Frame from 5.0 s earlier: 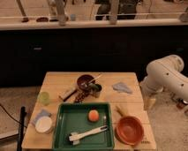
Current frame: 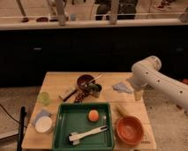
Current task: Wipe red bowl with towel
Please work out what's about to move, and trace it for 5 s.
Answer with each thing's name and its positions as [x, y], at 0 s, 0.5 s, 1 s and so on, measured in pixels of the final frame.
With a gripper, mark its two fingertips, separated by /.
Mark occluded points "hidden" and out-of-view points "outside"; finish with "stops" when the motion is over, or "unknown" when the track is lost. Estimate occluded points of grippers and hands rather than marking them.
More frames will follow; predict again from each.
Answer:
robot's right gripper: [137, 101]/[127, 83] [135, 99]/[126, 82] [135, 99]/[125, 82] [135, 98]/[125, 82] [134, 98]/[125, 83] [135, 98]/[125, 83] [135, 100]/[125, 85] [131, 95]/[122, 81] [130, 95]/[124, 81] [129, 98]/[123, 84] [130, 97]/[125, 84]

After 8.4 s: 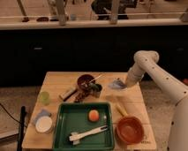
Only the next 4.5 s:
blue-gray towel: [118, 85] [115, 87] [112, 88] [109, 90] [107, 91] [105, 90] [103, 90] [102, 90] [101, 90] [109, 97]
robot's right gripper: [128, 89]/[127, 87] [123, 88]/[122, 86] [125, 92]/[124, 90] [119, 92]/[118, 91] [117, 91]/[116, 89] [118, 92]/[117, 90] [112, 90]/[111, 88] [113, 91]/[112, 89] [113, 92]/[112, 90] [121, 100]/[120, 97]

